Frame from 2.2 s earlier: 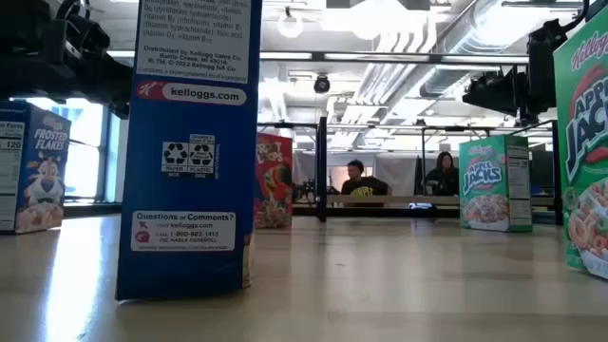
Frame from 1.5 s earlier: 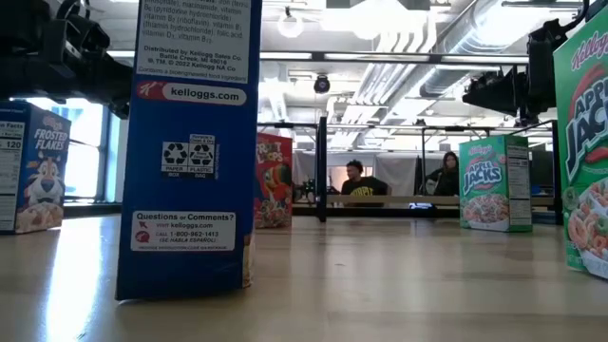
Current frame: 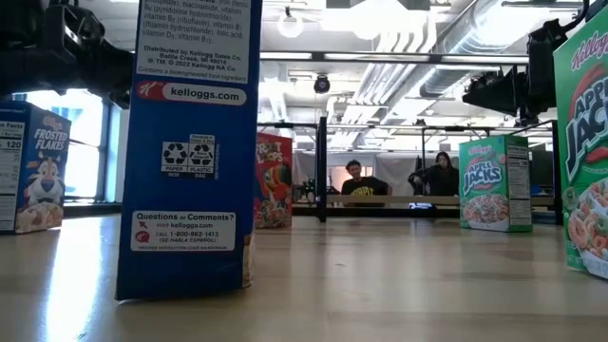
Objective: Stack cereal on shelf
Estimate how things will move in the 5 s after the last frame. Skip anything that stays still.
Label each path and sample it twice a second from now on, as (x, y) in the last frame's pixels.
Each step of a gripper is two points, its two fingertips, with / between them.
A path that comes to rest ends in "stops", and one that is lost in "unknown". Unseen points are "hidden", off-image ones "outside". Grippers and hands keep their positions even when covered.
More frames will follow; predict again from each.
green Apple Jacks cereal box: (495, 183) (495, 183) (495, 183) (495, 183) (495, 183) (495, 183) (495, 183) (495, 183) (485, 179) (459, 167) (371, 121)
robot's left gripper: (160, 52)/(160, 52) (159, 44)/(159, 44) (164, 41)/(164, 41) (181, 49)/(181, 49) (188, 46)/(188, 46) (193, 62)/(193, 62) (202, 46)/(202, 46) (207, 43)/(207, 43) (207, 87)/(207, 87) (204, 95)/(204, 95) (205, 93)/(205, 93)
robot's right gripper: (463, 99)/(463, 99) (463, 94)/(463, 94) (463, 87)/(463, 87) (465, 69)/(465, 71) (455, 69)/(456, 87) (459, 107)/(473, 120) (469, 133)/(497, 137) (473, 147)/(501, 150) (474, 152)/(493, 154) (448, 124)/(461, 130) (374, 98)/(376, 100)

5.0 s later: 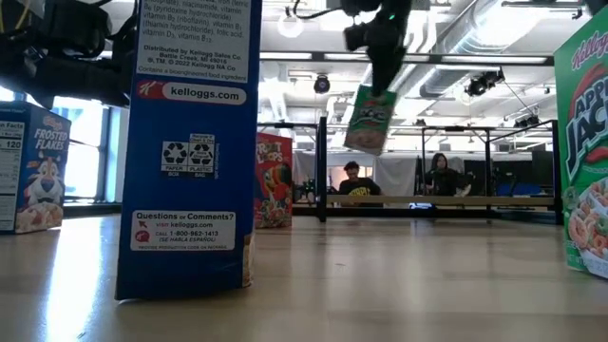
green Apple Jacks cereal box: (371, 121) (353, 151) (355, 166) (353, 167) stops
robot's left gripper: (205, 93)/(205, 93) (204, 99)/(204, 99) (203, 99)/(203, 99) (203, 99)/(203, 99) (203, 99)/(203, 99) (203, 99)/(203, 99) (202, 103)/(202, 103) (203, 102)/(203, 102) (204, 106)/(204, 106) (203, 103)/(203, 103) (215, 92)/(215, 92)
robot's right gripper: (374, 98)/(376, 100) (360, 134)/(360, 135) (356, 145)/(354, 144) (351, 144)/(349, 143) (343, 138)/(343, 135) (357, 131)/(358, 132) (357, 160)/(358, 160) (353, 169)/(353, 169) (350, 146)/(350, 146) (360, 99)/(360, 99) (285, 89)/(285, 89)

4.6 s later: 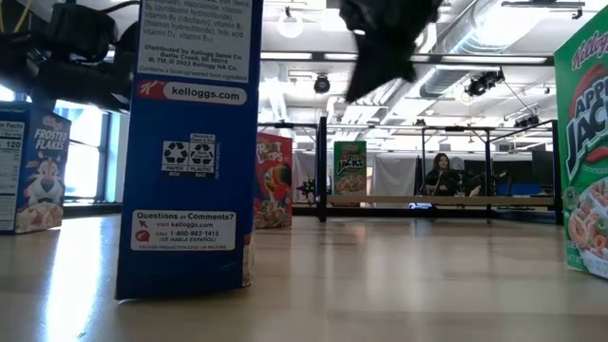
red Froot Loops cereal box: (265, 180) (265, 180) (265, 180) (265, 180) (268, 180) (270, 181) (273, 176) (291, 145) (309, 101) (318, 92) (315, 83)
robot's left gripper: (203, 98)/(203, 98) (225, 90)/(225, 90) (250, 99)/(252, 94) (253, 119)/(260, 110) (246, 123)/(257, 117) (248, 131)/(260, 124) (258, 147)/(265, 143) (278, 109)/(278, 105) (293, 75)/(292, 66) (300, 68)/(299, 58) (297, 53)/(297, 38)
robot's right gripper: (341, 102)/(341, 102) (296, 90)/(296, 90) (335, 88)/(335, 88) (346, 111)/(346, 111) (348, 111)/(348, 111) (349, 113)/(349, 113) (348, 117)/(348, 117) (340, 97)/(337, 109) (320, 40)/(317, 66) (319, 44)/(317, 67) (318, 41)/(316, 58)

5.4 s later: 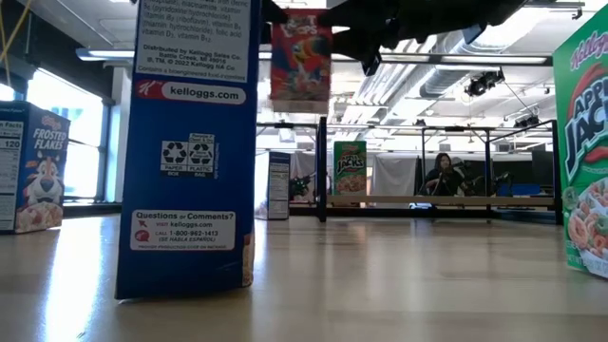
red Froot Loops cereal box: (301, 60) (337, 55) (392, 119) (394, 153) (397, 163) (406, 166) (406, 166) (405, 166) (401, 167) stops
robot's left gripper: (285, 26)/(285, 7) (249, 32)/(245, 10) (233, 46)/(229, 24) (233, 47)/(229, 25) (233, 48)/(229, 26) (233, 48)/(229, 26) (234, 65)/(233, 51) (235, 67)/(235, 66) (234, 74)/(234, 74) (233, 79)/(233, 79) (233, 80)/(233, 80)
robot's right gripper: (321, 25)/(318, 43) (355, 18)/(354, 32) (396, 94)/(396, 98) (396, 129)/(395, 133) (397, 143)/(400, 147) (405, 115)/(410, 118) (441, 145)/(443, 147) (422, 181)/(423, 181) (413, 186)/(413, 186) (404, 183)/(404, 183) (399, 187)/(399, 187)

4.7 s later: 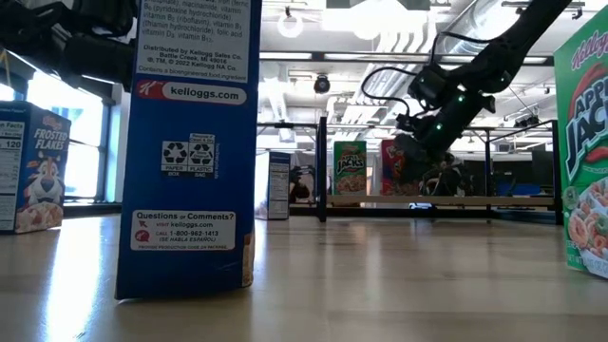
robot's left gripper: (233, 80)/(233, 80) (233, 80)/(233, 80) (232, 86)/(232, 86) (229, 95)/(229, 95) (173, 66)/(174, 64) (39, 19)/(57, 8) (10, 33)/(66, 31) outside/(57, 74) outside/(61, 94) outside/(52, 84) outside/(43, 90)
robot's right gripper: (398, 183)/(399, 183) (399, 186)/(400, 186) (394, 181)/(394, 181) (381, 165)/(381, 165) (376, 125)/(376, 125) (376, 112)/(376, 112) stops

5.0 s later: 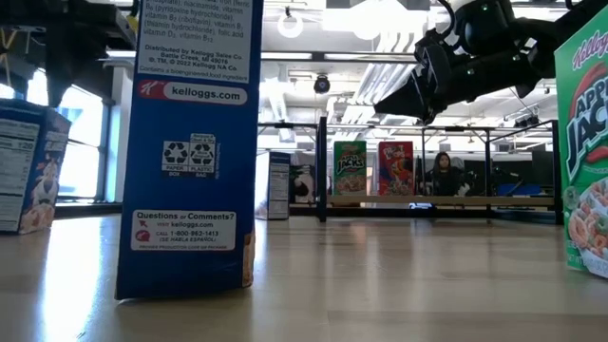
blue Frosted Flakes cereal box: (25, 167) (18, 166) (12, 168) (9, 169) (42, 160) (209, 116) (286, 66) (293, 51) (292, 51) (296, 43) (304, 28)
robot's left gripper: outside/(43, 90) outside/(52, 93) outside/(28, 94) outside/(18, 100) outside (168, 73)/(172, 58) (244, 45)/(235, 29) (250, 25)/(237, 10) (247, 25)/(235, 7) (250, 24)/(240, 3) (255, 20)/outside
robot's right gripper: (374, 108)/(374, 108) (374, 108)/(374, 108) (374, 107)/(374, 107) (374, 107)/(374, 107) (373, 107)/(373, 107) (380, 68)/(372, 82) (333, 4)/(321, 43) outside/(279, 35) outside/(280, 35) outside/(276, 36) outside/(273, 30)

